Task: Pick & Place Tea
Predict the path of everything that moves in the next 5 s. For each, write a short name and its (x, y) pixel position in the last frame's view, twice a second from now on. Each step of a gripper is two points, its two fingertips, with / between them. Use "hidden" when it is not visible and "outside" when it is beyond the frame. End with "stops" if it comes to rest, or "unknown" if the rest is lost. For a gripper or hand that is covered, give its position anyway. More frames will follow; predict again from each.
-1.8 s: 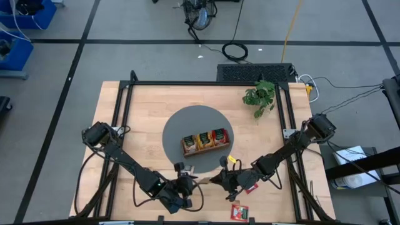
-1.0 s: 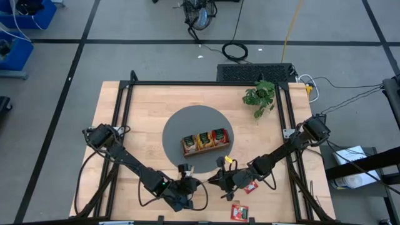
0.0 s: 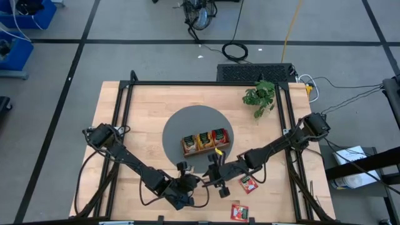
white tea packet: hidden hidden hidden (191, 167) (190, 159) (190, 150) (189, 142) stops
robot's left gripper: (200, 180)/(200, 180) (201, 179)/(201, 179) (200, 179)/(200, 180) (186, 179)/(187, 187) (173, 182)/(175, 187) (174, 182)/(176, 187) (179, 182)/(180, 186) (179, 182)/(180, 187) (179, 182)/(180, 187) (180, 180)/(181, 185) (181, 179)/(182, 183)
robot's right gripper: (203, 183)/(202, 177) (202, 181)/(200, 176) (200, 178)/(200, 178) (195, 172)/(195, 172) (186, 151)/(186, 151) (194, 138)/(194, 138) (192, 141)/(192, 141) (189, 142)/(189, 142) (190, 145)/(190, 143) (190, 144)/(189, 138) (193, 160)/(192, 158)

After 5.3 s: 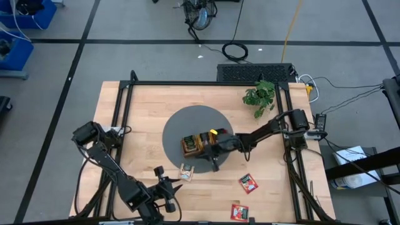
wooden tea box: (206, 142) (206, 142) (206, 142) (206, 142) (206, 142) (205, 142) (202, 142) (200, 142) stops
white tea packet: (190, 144) (190, 145) (190, 145) (190, 145) (190, 145) (189, 145) (187, 143) (184, 142) stops
red tea packet: (249, 183) (249, 183) (249, 183) (249, 183) (249, 183) (249, 183) (249, 183) (249, 183) (249, 183) (249, 183) (240, 189)
robot's left gripper: (182, 179)/(183, 184) (186, 178)/(188, 182) (189, 173)/(190, 177) (187, 165)/(189, 169) (187, 161)/(189, 165) (187, 158)/(189, 162) (182, 155)/(184, 158) (184, 155)/(186, 158) (197, 176)/(198, 181) (200, 182)/(201, 187) (200, 184)/(200, 188)
robot's right gripper: (193, 157)/(193, 157) (192, 147)/(192, 147) (192, 141)/(192, 141) (207, 151)/(207, 151) (236, 132)/(236, 132) (230, 140)/(230, 140) (222, 145)/(222, 145) (221, 148)/(221, 148) (225, 159)/(225, 159) (248, 178)/(248, 178) (246, 186)/(246, 186)

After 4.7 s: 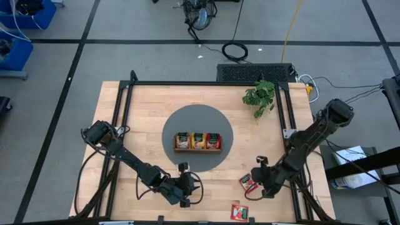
red tea packet: (249, 183) (234, 193) (216, 182) (216, 182) (215, 181) (215, 181) stops
robot's left gripper: (201, 182)/(201, 187) (199, 188)/(199, 193) (201, 189)/(201, 193) (207, 183)/(207, 188) (204, 191)/(204, 195) (205, 188)/(205, 193) (206, 187)/(206, 192) (206, 188)/(206, 192) (208, 186)/(208, 190) (211, 184)/(211, 188) (208, 180)/(208, 184)
robot's right gripper: (253, 182)/(253, 182) (237, 189)/(237, 189) (220, 181)/(220, 181) (216, 175)/(216, 175) (222, 178)/(222, 178) (220, 186)/(220, 186) (221, 186)/(221, 186) (221, 183)/(221, 183) (219, 188)/(219, 188) (223, 176)/(223, 176) (223, 174)/(224, 170)

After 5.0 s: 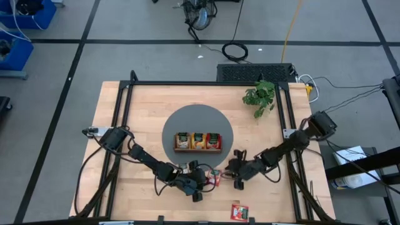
red tea packet: (213, 178) (213, 178) (213, 178) (213, 178) (213, 178) (214, 178) (217, 169) (213, 151) (210, 144) stops
robot's left gripper: (208, 180)/(208, 184) (207, 180)/(208, 184) (207, 179)/(208, 184) (208, 178)/(209, 183) (208, 178)/(209, 182) (208, 179)/(208, 183) (204, 188)/(204, 192) (200, 193)/(200, 197) (200, 193)/(199, 197) (200, 193)/(199, 197) (200, 189)/(200, 193)
robot's right gripper: (223, 174)/(224, 170) (223, 172)/(223, 167) (220, 175)/(220, 171) (221, 178)/(222, 174) (221, 178)/(221, 178) (220, 178)/(220, 178) (220, 170)/(220, 170) (218, 145)/(218, 145) (217, 142)/(217, 142) (217, 145)/(217, 144) (215, 144)/(216, 137)

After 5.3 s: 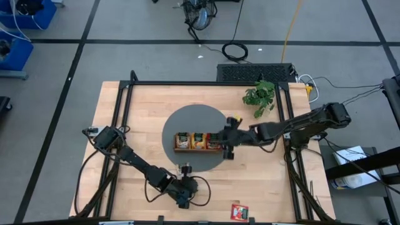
white tea packet: (184, 171) (184, 171) (184, 171) (184, 171) (186, 171) (189, 179) (190, 183) (189, 183) (193, 182) stops
red tea packet: (212, 142) (212, 142) (212, 142) (212, 142) (212, 142) (212, 142) (212, 142) (212, 141) (212, 141) (214, 149) (215, 151)
robot's left gripper: (198, 186)/(198, 191) (196, 186)/(196, 190) (194, 182)/(194, 187) (183, 177)/(185, 181) (185, 175)/(186, 179) (189, 187)/(190, 191) (192, 189)/(192, 193) (187, 188)/(187, 192) (185, 188)/(186, 193) (187, 188)/(188, 192) (191, 181)/(192, 185)
robot's right gripper: (215, 141)/(216, 134) (214, 153)/(214, 152) (215, 140)/(215, 139) (208, 162)/(208, 162) (214, 171)/(214, 171) (215, 180)/(214, 179) (203, 187)/(203, 186) (198, 178)/(198, 177) (198, 178)/(198, 178) (202, 189)/(202, 188) (196, 190)/(196, 190)

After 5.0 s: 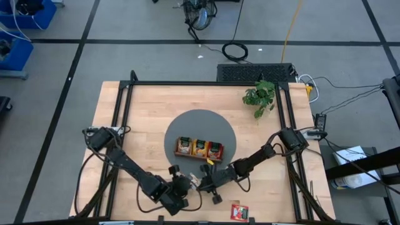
red tea packet: (215, 151) (215, 149) (215, 146) stops
robot's left gripper: (191, 181)/(192, 185) (189, 181)/(190, 185) (184, 175)/(185, 179) (182, 170)/(184, 174) (178, 159)/(180, 162) (177, 154)/(180, 157) (175, 159)/(177, 162) (170, 162)/(173, 165) (172, 155)/(175, 158) (175, 152)/(178, 154) (176, 151)/(179, 154)
robot's right gripper: (196, 190)/(196, 190) (206, 170)/(206, 170) (215, 161)/(215, 161) (213, 154)/(213, 154) (214, 155)/(214, 155) (213, 157)/(213, 157) (215, 162)/(215, 162) (230, 148)/(230, 148) (230, 142)/(230, 142) (224, 150)/(224, 150) (224, 150)/(224, 150)

